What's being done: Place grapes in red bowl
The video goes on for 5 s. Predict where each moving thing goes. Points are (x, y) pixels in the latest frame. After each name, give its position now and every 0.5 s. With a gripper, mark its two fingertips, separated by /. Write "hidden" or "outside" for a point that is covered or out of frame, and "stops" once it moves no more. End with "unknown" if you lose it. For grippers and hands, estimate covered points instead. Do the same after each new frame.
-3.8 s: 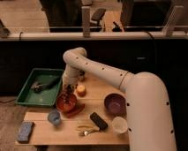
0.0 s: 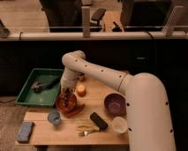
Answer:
robot's right gripper: (65, 95)/(62, 95) (65, 96)/(62, 95) (65, 96)/(61, 95) (69, 95)/(56, 94) (72, 94)/(52, 92) stops

